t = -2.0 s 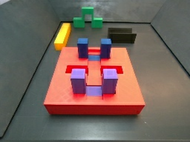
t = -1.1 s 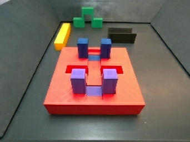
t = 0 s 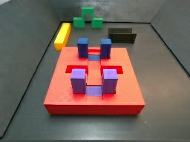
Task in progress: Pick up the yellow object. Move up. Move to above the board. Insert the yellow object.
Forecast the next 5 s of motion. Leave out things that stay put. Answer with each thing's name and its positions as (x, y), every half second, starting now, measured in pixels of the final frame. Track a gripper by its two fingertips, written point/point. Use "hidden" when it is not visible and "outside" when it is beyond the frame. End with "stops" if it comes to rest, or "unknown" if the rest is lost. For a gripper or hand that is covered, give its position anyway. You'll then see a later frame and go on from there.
gripper: outside (88, 9)/(70, 8) (77, 25)/(58, 23) (69, 27)/(51, 26) (72, 26)/(54, 25) (73, 30)/(55, 29) (74, 33)/(57, 31) (71, 35)/(54, 34) (72, 38)/(55, 37) (68, 37)/(60, 37) (67, 38)/(60, 37)

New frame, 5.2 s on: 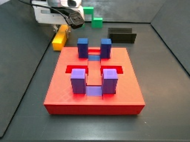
yellow rectangular bar: (61, 36) (62, 36) (61, 27) (59, 16) hidden hidden hidden hidden hidden hidden hidden
gripper: (67, 37)/(59, 37) (67, 37)/(59, 36) (66, 29)/(58, 29) (61, 1)/(51, 0) outside outside outside outside outside (105, 6)/(85, 5) (114, 24)/(96, 24)

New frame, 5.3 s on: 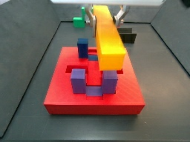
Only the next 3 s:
yellow rectangular bar: (107, 36) (97, 46) (94, 56) (95, 63) (95, 69) (95, 72) (95, 72)
gripper: (111, 34)/(95, 34) (103, 44)/(88, 43) (100, 52)/(86, 51) (100, 60)/(86, 59) (100, 65)/(87, 64) (100, 68)/(88, 67) (100, 68)/(88, 67)

